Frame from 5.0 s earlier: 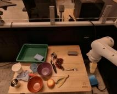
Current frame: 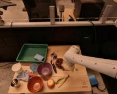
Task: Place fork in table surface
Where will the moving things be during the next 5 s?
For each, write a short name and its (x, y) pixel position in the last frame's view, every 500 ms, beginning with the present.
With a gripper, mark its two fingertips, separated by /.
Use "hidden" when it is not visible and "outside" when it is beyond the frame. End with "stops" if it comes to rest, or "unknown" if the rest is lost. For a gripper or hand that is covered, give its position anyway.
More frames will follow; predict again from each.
robot's right gripper: (71, 71)/(63, 61) (72, 69)/(63, 60) (73, 68)/(64, 60) (74, 67)/(64, 59) (75, 66)/(64, 59) (75, 66)/(65, 60) (76, 66)/(65, 61) (75, 67)/(64, 62) (75, 68)/(64, 64) (75, 69)/(64, 65) (74, 70)/(65, 67)

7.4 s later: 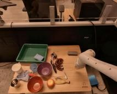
silver metal fork: (65, 74) (65, 74) (65, 74) (65, 74) (65, 74) (65, 74) (64, 74) (64, 72) (68, 68) (74, 62) (78, 61)
robot's right gripper: (76, 68)/(74, 67) (75, 70)/(66, 69) (71, 70)/(60, 73) (67, 71)/(59, 74) (66, 71)/(57, 74) (64, 71)/(58, 73) (64, 71)/(60, 73) (62, 72)/(62, 72) (67, 66)/(67, 67) (73, 59)/(73, 59) (80, 58)/(79, 58)

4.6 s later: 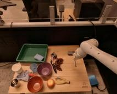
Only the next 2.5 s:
silver metal fork: (75, 61) (78, 61) (77, 63) (72, 65) (70, 67) (70, 68)
robot's right gripper: (74, 59)/(73, 59) (80, 58)/(79, 58) (75, 60)/(75, 60) (71, 65)/(70, 65) (72, 66)/(66, 66) (74, 66)/(63, 66)

